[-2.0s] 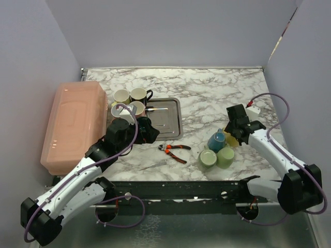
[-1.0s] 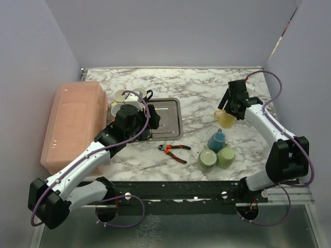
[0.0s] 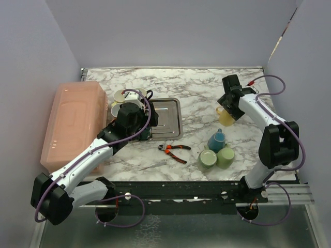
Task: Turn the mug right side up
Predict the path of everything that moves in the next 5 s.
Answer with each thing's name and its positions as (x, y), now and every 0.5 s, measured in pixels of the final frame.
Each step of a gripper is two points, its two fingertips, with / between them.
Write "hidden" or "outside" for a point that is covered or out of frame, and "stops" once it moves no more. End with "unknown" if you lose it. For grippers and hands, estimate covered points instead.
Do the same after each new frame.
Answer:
yellow mug: (226, 117) (223, 115) (220, 114) (221, 115) (223, 115) (224, 114) (224, 113) (224, 112) (223, 110) (204, 94) (197, 86)
robot's left gripper: (140, 115)/(158, 115) (140, 115)/(157, 114) (139, 115)/(157, 115) (139, 115)/(157, 115) (140, 115)/(157, 115) (140, 116)/(157, 116) (140, 117)/(157, 116) (140, 117)/(157, 117) (140, 117)/(157, 117) (149, 115)/(165, 115) (173, 108)/(182, 108)
robot's right gripper: (224, 106)/(234, 117) (224, 105)/(234, 116) (215, 106)/(230, 111) (217, 111)/(233, 115) (221, 114)/(230, 117) (222, 117)/(224, 118) (221, 116)/(224, 117) (222, 112)/(225, 113) (224, 111)/(224, 111) (211, 97)/(211, 97) (200, 91)/(200, 91)

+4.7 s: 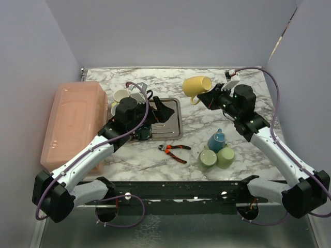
yellow mug: (197, 87) (197, 85) (198, 85) (198, 87) (194, 87) (187, 85) hidden hidden hidden hidden hidden
robot's left gripper: (160, 111)/(174, 111) (183, 109)/(189, 110) (194, 101)/(196, 103) (197, 102)/(197, 102) (198, 102)/(198, 103) (180, 97)/(181, 97) (162, 109)/(164, 109) (158, 108)/(159, 108) (155, 111)/(156, 111) (150, 108)/(161, 106) (152, 100)/(156, 99)
robot's right gripper: (201, 95)/(201, 95) (201, 92)/(202, 92) (201, 98)/(201, 98) (202, 100)/(202, 100) (202, 102)/(208, 97) (209, 103)/(220, 103) (210, 106)/(221, 109) (209, 108)/(220, 111) (208, 110)/(220, 113) stops

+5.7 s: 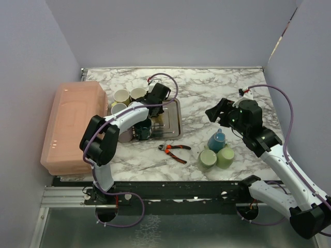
robot's left gripper: (154, 109)/(158, 109) (159, 108)/(170, 107) (169, 105)/(175, 104) (169, 99)/(174, 98) (165, 94)/(171, 92) (163, 93)/(170, 90) (170, 93)/(174, 93) (169, 95)/(174, 94) (165, 91)/(170, 90) (172, 92)/(175, 92) (168, 102)/(170, 102)

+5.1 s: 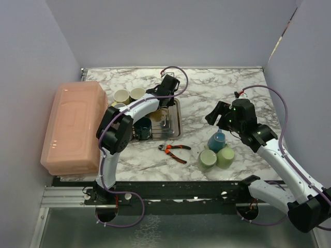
blue mug: (217, 141) (217, 141) (216, 141) (213, 141) (206, 139) (202, 138) (201, 138) (204, 135) (207, 131) (210, 132) (211, 134)
robot's left gripper: (168, 102)/(170, 102) (165, 96)/(167, 96) (171, 100)/(175, 100) (164, 103)/(174, 103) (149, 107)/(163, 107) (148, 108)/(163, 108) (148, 109)/(163, 108) (148, 109)/(163, 109) (148, 110)/(164, 110) (154, 115)/(168, 115) (154, 115)/(168, 115)
robot's right gripper: (207, 117)/(219, 121) (207, 118)/(220, 123) (212, 126)/(226, 129) (207, 135)/(220, 138) (198, 127)/(208, 128) (191, 130)/(199, 128) (195, 133)/(199, 131) (199, 125)/(200, 125) (209, 120)/(215, 120) (208, 125)/(214, 125) (210, 127)/(211, 127)

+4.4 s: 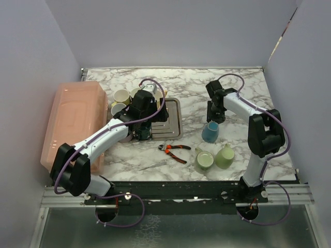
blue mug: (210, 132) (211, 135) (210, 129) (206, 112) (196, 109) hidden hidden hidden (187, 108) (185, 108) (181, 109)
robot's left gripper: (153, 114)/(168, 115) (154, 114)/(168, 115) (154, 114)/(168, 115) (160, 106)/(174, 106) (173, 92)/(185, 90) (179, 100)/(188, 96) (177, 104)/(183, 101) (176, 106)/(183, 103) (179, 105)/(182, 103) stops
robot's right gripper: (210, 124)/(216, 124) (210, 126)/(211, 126) (208, 119)/(209, 119) (206, 100)/(207, 100) (196, 101)/(197, 100) (184, 104)/(185, 103) (179, 107)/(180, 106) (180, 106)/(181, 105) (178, 106)/(179, 105) (175, 109)/(179, 105) (178, 112)/(187, 105)

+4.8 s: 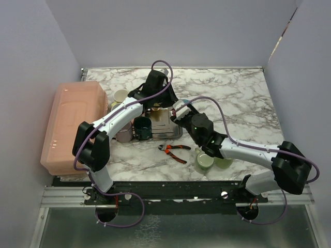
blue mug: (182, 109) (179, 110) (179, 108) (179, 110) (177, 111) (176, 111) (175, 111) (173, 111) (173, 110) (174, 113) (171, 116)
robot's left gripper: (178, 103)/(180, 103) (175, 104)/(177, 104) (174, 99)/(176, 99) (176, 106)/(177, 107) (175, 103)/(177, 105) (174, 105)/(175, 106) (174, 106)/(175, 107) (173, 107)/(175, 108) (173, 107)/(175, 108) (172, 118)/(174, 119) (167, 126)/(170, 128)
robot's right gripper: (176, 110)/(184, 104) (185, 112)/(194, 107) (193, 101)/(204, 101) (198, 99)/(208, 106) (190, 107)/(199, 115) (194, 100)/(202, 108) (183, 105)/(189, 111) (181, 109)/(181, 109) (182, 108)/(182, 108) (184, 114)/(184, 114) (177, 113)/(177, 113)

